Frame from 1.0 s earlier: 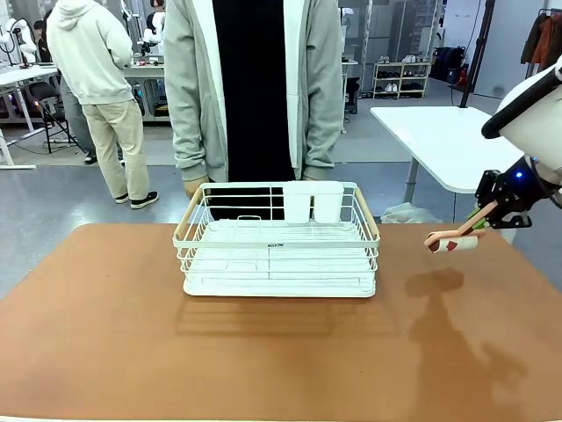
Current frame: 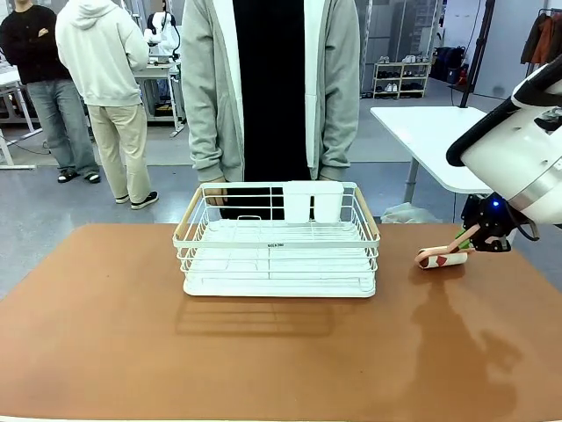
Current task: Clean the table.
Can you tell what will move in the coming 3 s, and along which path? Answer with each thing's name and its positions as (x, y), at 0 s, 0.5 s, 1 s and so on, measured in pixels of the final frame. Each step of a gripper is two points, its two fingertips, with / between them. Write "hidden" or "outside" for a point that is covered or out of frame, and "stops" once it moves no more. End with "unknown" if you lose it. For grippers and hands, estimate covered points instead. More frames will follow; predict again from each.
pink lint roller: (445, 251) (448, 256) (451, 261) (452, 264) stops
robot's right gripper: (464, 249)/(460, 238) (475, 274)/(461, 243) (485, 286)/(464, 250) (490, 286)/(468, 250) (505, 258)/(480, 222) (510, 242)/(485, 206) (511, 243)/(486, 207)

